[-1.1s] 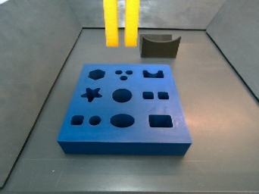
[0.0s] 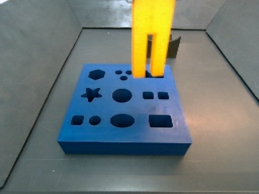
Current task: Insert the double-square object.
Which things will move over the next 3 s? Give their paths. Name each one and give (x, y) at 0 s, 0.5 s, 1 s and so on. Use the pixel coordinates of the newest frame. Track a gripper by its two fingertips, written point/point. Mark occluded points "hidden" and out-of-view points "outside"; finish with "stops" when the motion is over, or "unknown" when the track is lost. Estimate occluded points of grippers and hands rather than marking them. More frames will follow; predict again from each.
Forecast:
yellow double-square peg: (152, 28) (162, 45) (165, 53) (165, 59) (166, 66) (165, 76) (163, 82)
robot gripper: (132, 3)/(176, 2) (142, 29)/(185, 27) (148, 41)/(187, 41) (148, 47)/(186, 48) (150, 54)/(186, 56) (150, 65)/(183, 67) (148, 72)/(181, 74)

